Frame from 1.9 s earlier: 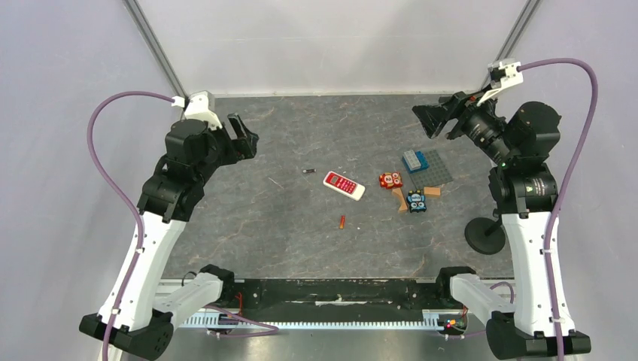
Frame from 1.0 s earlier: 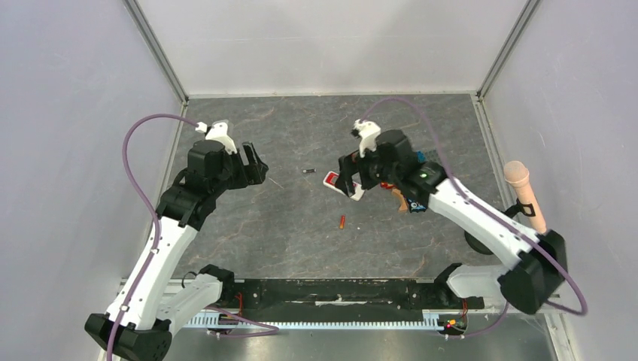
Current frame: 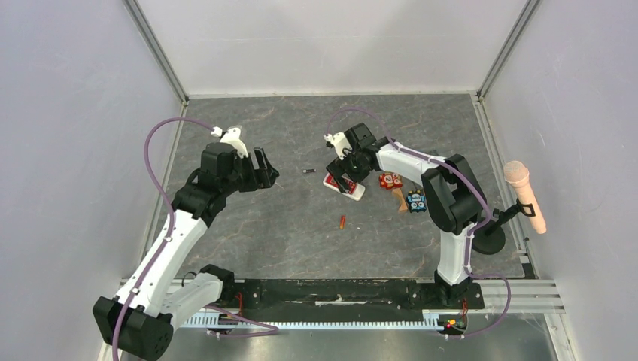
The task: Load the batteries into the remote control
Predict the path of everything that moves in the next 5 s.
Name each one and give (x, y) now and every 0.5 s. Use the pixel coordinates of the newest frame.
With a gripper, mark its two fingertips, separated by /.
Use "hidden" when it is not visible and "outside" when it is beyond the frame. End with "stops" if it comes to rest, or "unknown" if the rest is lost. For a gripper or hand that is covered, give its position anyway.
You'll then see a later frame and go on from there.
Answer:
white remote control with red face: (344, 185) (344, 186) (343, 186) (313, 166) (297, 166) (291, 174) (291, 177) (276, 171) (276, 174) (273, 175) (269, 176)
robot's left gripper: (255, 176)/(277, 173) (257, 177)/(278, 174) (255, 178)/(276, 175) (267, 174)/(284, 173) (288, 165)/(296, 166) (293, 163)/(298, 163) (293, 168)/(297, 166) (274, 164)/(282, 156) (273, 171)/(280, 161) stops
robot's right gripper: (342, 190)/(359, 174) (345, 199)/(361, 183) (346, 197)/(357, 188) (316, 181)/(324, 178) (301, 183)/(301, 184) (295, 189)/(294, 190) (296, 187)/(296, 189) (284, 193)/(300, 180) (273, 198)/(290, 188) (276, 187)/(283, 183) (277, 178)/(282, 176)

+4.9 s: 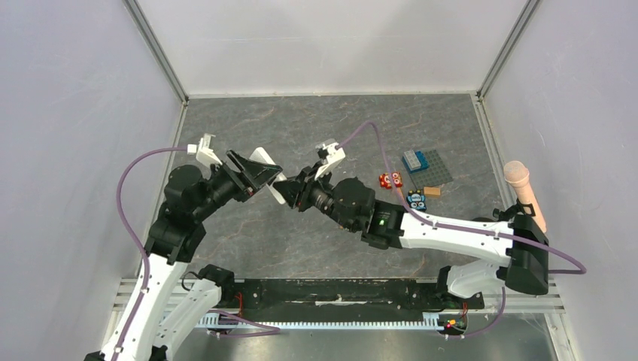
white battery cover: (281, 193) (281, 195) (282, 196) (282, 197) (285, 199) (290, 202) (292, 198) (291, 193) (290, 194) (289, 196) (316, 199)
robot's left gripper: (271, 176)/(280, 167) (273, 163)/(277, 160) (276, 161)/(276, 160) (273, 161)/(273, 160) (276, 165)/(276, 163) (283, 169)/(283, 167) (281, 167)/(281, 165) (278, 161)/(278, 159) (275, 160)/(277, 159) (274, 162)/(276, 161) (262, 164)/(265, 163)
robot's right gripper: (275, 181)/(281, 179) (277, 180)/(279, 180) (278, 183)/(282, 184) (275, 187)/(277, 190) (279, 192)/(279, 193) (286, 198)/(286, 199) (284, 193)/(285, 195) (287, 189)/(290, 195) (287, 193)/(289, 197) (286, 195)/(287, 198) (302, 195)/(304, 197)

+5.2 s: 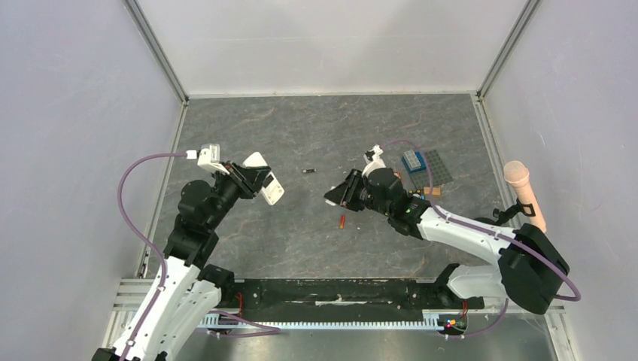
white remote control with red face: (263, 179) (272, 189) (275, 194) (274, 196) (275, 198) (284, 204) (294, 209) (294, 212) (291, 221) stops
white battery cover: (331, 200) (344, 191) (345, 183) hidden hidden hidden hidden (345, 183) stops
red-orange battery: (342, 221) (342, 221) (342, 221) (342, 221) (341, 219) (329, 207) (311, 220) (296, 234) (288, 238) (286, 241) hidden
robot's left gripper: (265, 167)/(268, 166) (277, 179)/(280, 179) (278, 184)/(281, 184) (275, 185)/(278, 185) (276, 187)/(278, 187) (289, 194)/(291, 194) (303, 202)/(305, 201) (304, 205)/(306, 204) (302, 216)/(303, 214) stops
robot's right gripper: (326, 195)/(330, 196) (360, 212)/(366, 213) (345, 210)/(358, 210) (340, 215)/(350, 214) (344, 216)/(345, 216) (324, 195)/(325, 195) (306, 215)/(306, 213) (291, 231)/(291, 230) (283, 231)/(283, 230) (279, 239)/(279, 238) (279, 239)/(279, 238)

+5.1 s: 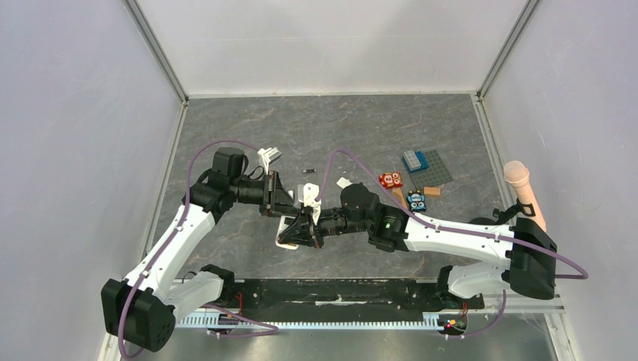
white remote control with red face: (289, 219) (290, 217) (292, 214) (293, 212) (295, 209) (296, 206) (297, 205) (297, 206) (297, 206) (298, 202) (298, 200)
robot's left gripper: (302, 214)/(304, 213) (303, 213)/(304, 212) (303, 210)/(304, 209) (304, 209)/(305, 208) (305, 202)/(307, 201) (307, 200)/(308, 199) (307, 198)/(308, 197) (307, 200)/(308, 199) (307, 199)/(308, 197) (308, 197)/(308, 195) (309, 192)/(309, 190)
robot's right gripper: (279, 239)/(279, 237) (280, 241)/(280, 235) (280, 246)/(282, 231) (284, 230)/(296, 204) (285, 216)/(305, 212) (282, 218)/(303, 219) (280, 225)/(298, 227) (282, 227)/(296, 230) (282, 226)/(292, 229) (283, 225)/(289, 227) (283, 221)/(291, 224)

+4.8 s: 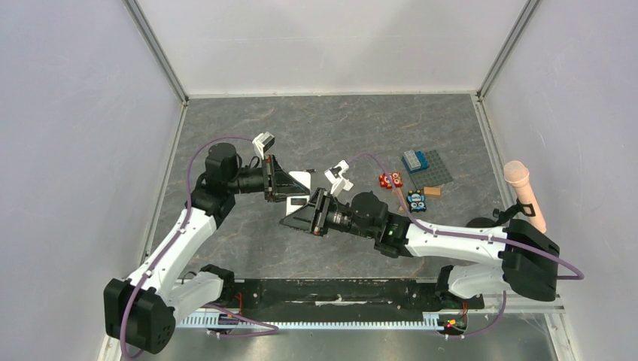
white remote control with red face: (298, 199) (298, 201) (298, 202) (298, 203) (298, 205) (298, 205) (298, 205) (294, 204) (281, 201) (268, 197) (264, 198)
red-orange battery: hidden (297, 222) (297, 223) (297, 224) (296, 225) (296, 226) (296, 226) (293, 225) (283, 220) (273, 216) (270, 216)
robot's left gripper: (308, 193)/(309, 191) (309, 193)/(309, 191) (309, 195)/(309, 193) (309, 197)/(309, 195) (308, 198)/(309, 196) (308, 198)/(309, 196) (308, 198)/(309, 196) (308, 198)/(309, 196) (282, 188)/(284, 188) (257, 185)/(260, 184) (266, 189)/(269, 188)
robot's right gripper: (281, 221)/(285, 222) (289, 215)/(297, 218) (290, 216)/(297, 218) (289, 216)/(295, 218) (291, 223)/(294, 225) (290, 223)/(292, 225) (291, 226)/(292, 226) (295, 222)/(299, 224) (323, 197)/(340, 196) (302, 172)/(319, 157) (304, 176)/(312, 162)

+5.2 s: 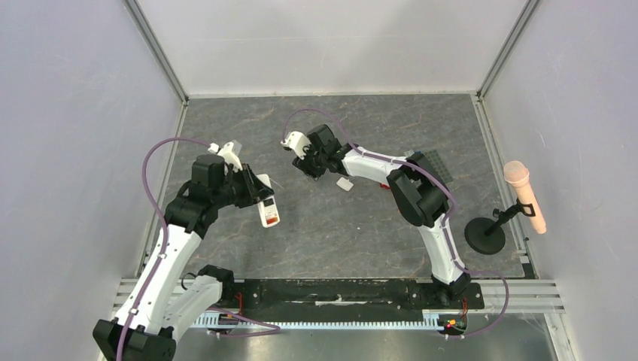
white remote control with red face: (266, 200) (269, 198) (271, 197) (276, 197) (275, 195) (276, 184) (277, 177) stops
red-orange battery: (272, 219) (274, 217) (276, 217) (281, 218) (283, 214) (289, 197) (293, 185) (295, 183) (295, 182) hidden (294, 185)
dark battery: hidden hidden hidden hidden (326, 169) (332, 163) (329, 160) (308, 163) (294, 170) (289, 179) (290, 179)
robot's left gripper: (268, 192)/(271, 191) (271, 190)/(274, 189) (272, 189)/(275, 188) (282, 187)/(284, 188) (280, 182)/(282, 183) (266, 164)/(267, 163) (280, 166)/(279, 164) stops
robot's right gripper: (307, 173)/(312, 163) (308, 167)/(309, 165) (308, 166)/(309, 165) (317, 176)/(317, 176) (330, 170)/(331, 169) (334, 164)/(335, 165) (333, 150)/(334, 151) (306, 159)/(308, 159) (292, 169)/(294, 169) stops

